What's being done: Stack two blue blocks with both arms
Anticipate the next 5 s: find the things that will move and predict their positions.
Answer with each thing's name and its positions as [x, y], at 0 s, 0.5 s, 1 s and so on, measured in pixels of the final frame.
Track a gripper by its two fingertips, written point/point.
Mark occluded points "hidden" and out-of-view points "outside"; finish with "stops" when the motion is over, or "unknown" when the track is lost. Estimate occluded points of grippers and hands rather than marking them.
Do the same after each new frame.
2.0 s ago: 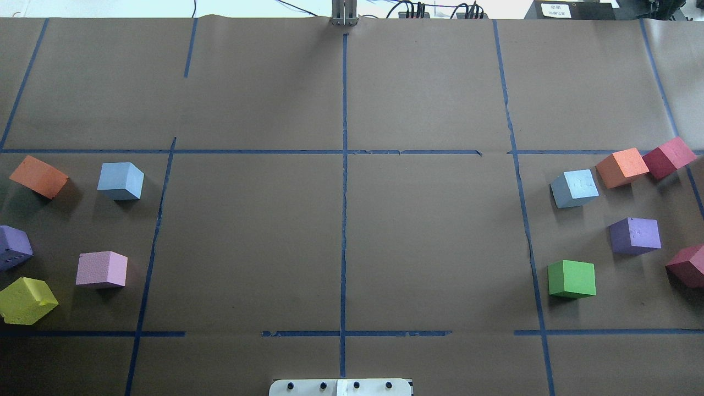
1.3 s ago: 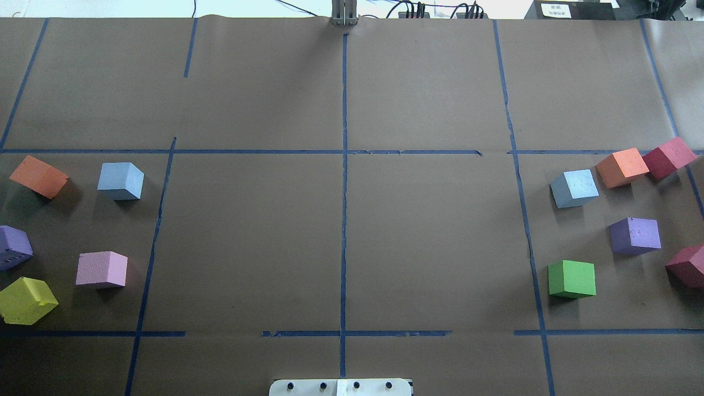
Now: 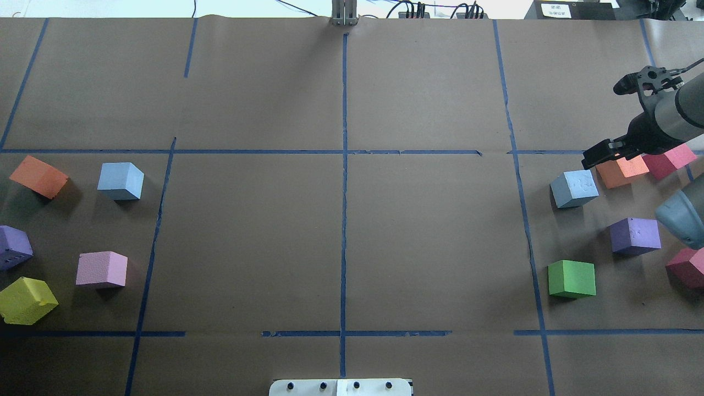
light blue block: [574, 188] [574, 188] [574, 188] [574, 188] [572, 187] [512, 175] [403, 171] [340, 182] stops
robot's right gripper: [584, 165]/[622, 156] [574, 173]/[614, 167] [565, 181]/[602, 174] [559, 189]/[596, 182] [558, 193]/[587, 187] [510, 174]/[532, 172] [395, 170]/[417, 171] [331, 183]/[353, 185] [319, 183]/[358, 187] [319, 160]/[360, 165] [387, 126]/[431, 127]

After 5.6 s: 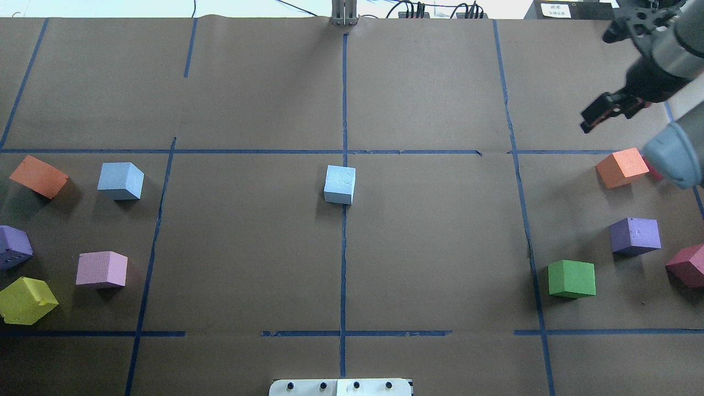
light blue block: [121, 180] [121, 180] [121, 180] [121, 180] [121, 180] [121, 180] [126, 179] [132, 177] [198, 164] [280, 150] [324, 165]
robot's left gripper: outside outside outside [13, 154]/[53, 160] [72, 169]/[112, 171] [91, 177]/[130, 178] [102, 183]/[141, 184] [118, 179]/[143, 180] [163, 152]/[185, 153] [270, 148]/[294, 149] [326, 167]/[349, 168]
robot's right gripper: [584, 130]/[624, 116] outside outside stops

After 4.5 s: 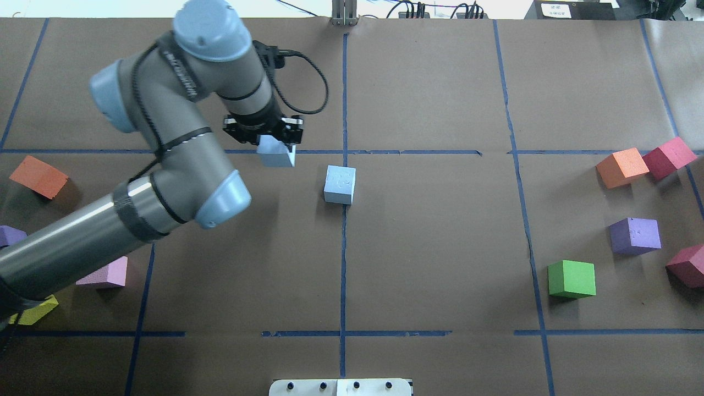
light blue block: [277, 148] [321, 163] [339, 173] stops
robot's left gripper: [263, 147]/[287, 148] [325, 166]/[349, 168] [327, 173]/[351, 176] [321, 175]/[362, 179] [275, 150]/[321, 157] [105, 124]/[148, 142] outside outside outside stops

